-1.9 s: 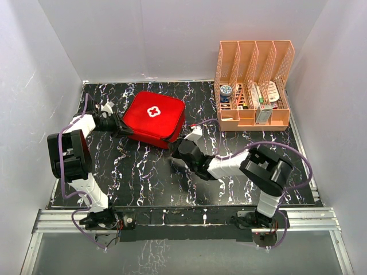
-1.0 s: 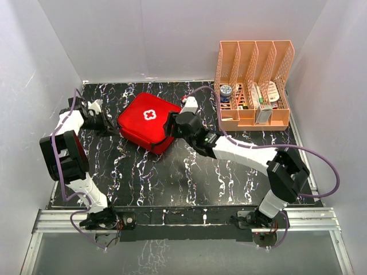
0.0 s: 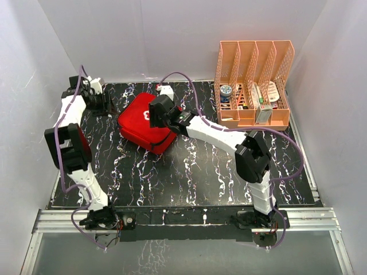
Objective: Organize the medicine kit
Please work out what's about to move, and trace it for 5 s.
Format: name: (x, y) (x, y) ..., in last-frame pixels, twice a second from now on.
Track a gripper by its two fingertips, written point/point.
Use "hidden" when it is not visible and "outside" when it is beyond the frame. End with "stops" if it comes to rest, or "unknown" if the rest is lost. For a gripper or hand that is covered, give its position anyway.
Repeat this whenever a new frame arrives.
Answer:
red first aid kit: (150, 122) (151, 123) (152, 124) (156, 126) (160, 127) (164, 128) (166, 128) (167, 128) (169, 124) (177, 124) (177, 124)
robot's left gripper: (108, 115)/(117, 113) (110, 98)/(119, 96) (127, 112)/(135, 111) (124, 126)/(132, 126) (125, 127)/(135, 126) (127, 124)/(138, 122) (129, 123)/(139, 122) (130, 123)/(140, 121) (132, 125)/(141, 123) (132, 129)/(140, 127) (128, 120)/(134, 122)
robot's right gripper: (152, 120)/(163, 119) (183, 112)/(195, 114) (184, 132)/(195, 133) (189, 123)/(199, 124) (193, 117)/(205, 116) (166, 107)/(174, 96) (156, 139)/(161, 126) (155, 148)/(159, 135) (161, 148)/(165, 137) (162, 138)/(163, 136) (162, 138)/(163, 136)

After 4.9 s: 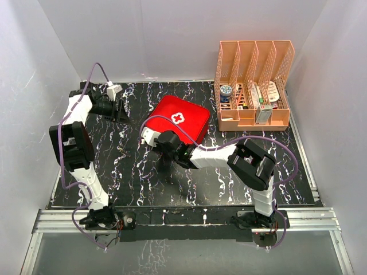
robot's left gripper: (125, 122)/(132, 123) (139, 129)/(142, 129) (145, 135)/(148, 134) (147, 135)/(148, 135) (148, 135)/(148, 135) (145, 130)/(145, 130) (140, 124)/(143, 124) (149, 132)/(151, 130) (152, 134)/(154, 132) (155, 136)/(156, 135) (156, 138)/(157, 137)

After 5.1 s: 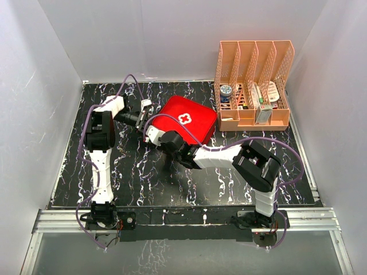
red first aid kit: (183, 125) (184, 125) (186, 125) (187, 125) (187, 127) (186, 128) (185, 129) (186, 129) (188, 130) stops
robot's left gripper: (156, 138)/(157, 137) (156, 137)/(156, 137) (153, 132)/(154, 132) (152, 129)/(152, 129) (152, 135)/(152, 134) (152, 141)/(152, 141) (152, 143)/(152, 143) (151, 142)/(151, 142) (152, 139)/(152, 139) (151, 135)/(151, 135) (151, 131)/(152, 131)
robot's right gripper: (169, 138)/(169, 136) (169, 138)/(169, 136) (169, 137)/(170, 135) (170, 137)/(171, 135) (162, 136)/(167, 128) (159, 138)/(165, 129) (158, 141)/(164, 133) (157, 137)/(159, 135) (161, 138)/(162, 137) (161, 138)/(163, 136) (160, 142)/(161, 140)

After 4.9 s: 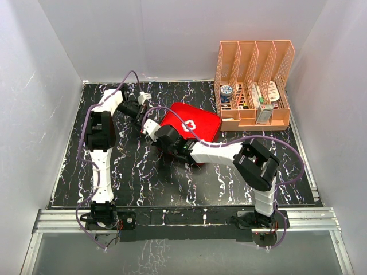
robot's left gripper: (151, 131)/(151, 131) (142, 136)/(146, 134) (145, 128)/(147, 128) (152, 133)/(153, 132) (154, 137)/(155, 136) (156, 139)/(156, 139) (155, 140)/(155, 140) (155, 139)/(155, 139) (152, 127)/(152, 127) (149, 138)/(151, 137) (154, 132)/(156, 132)

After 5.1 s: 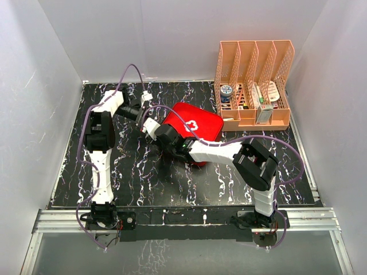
red first aid kit: (190, 133) (190, 133) (190, 133) (190, 133) (188, 136) (183, 140) (177, 146) (174, 147) (171, 146) (161, 141) (155, 134)
robot's left gripper: (155, 133)/(156, 133) (157, 138)/(157, 138) (157, 139)/(157, 139) (157, 138)/(157, 138) (156, 138)/(157, 138) (152, 153)/(152, 153) (146, 163)/(146, 163) (144, 165)/(144, 165) (143, 165)/(143, 165) (140, 168)/(140, 168) (143, 162)/(143, 162)
robot's right gripper: (162, 141)/(163, 139) (162, 141)/(163, 139) (162, 141)/(163, 139) (162, 141)/(163, 139) (158, 144)/(164, 137) (161, 124)/(172, 117) (196, 125)/(207, 122) (209, 137)/(220, 135) (210, 155)/(220, 152) (194, 134)/(203, 130) (181, 117)/(190, 115)

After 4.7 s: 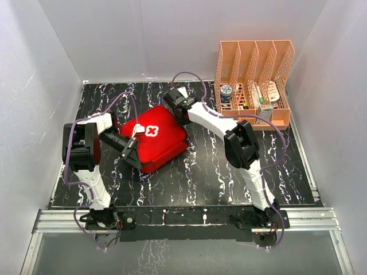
red first aid kit: (153, 139) (156, 129) (160, 122) (163, 121) (163, 121) (163, 121) (165, 120) (165, 120) (157, 120) (144, 120) (144, 116)
robot's left gripper: (141, 168)/(142, 168) (146, 157)/(147, 157) (154, 150)/(154, 149) (157, 149)/(157, 149) (157, 149)/(157, 149) (156, 149)/(156, 149) (148, 144)/(148, 144) (141, 134)/(141, 134) (140, 142)/(140, 142) (142, 146)/(142, 146) (137, 140)/(137, 140)
robot's right gripper: (184, 124)/(192, 122) (181, 116)/(193, 115) (176, 142)/(187, 146) (171, 131)/(179, 139) (169, 140)/(171, 141) (170, 140)/(171, 141) (169, 139)/(171, 141) (169, 138)/(171, 140) (168, 133)/(169, 134) (165, 125)/(166, 126) (165, 121)/(167, 122)

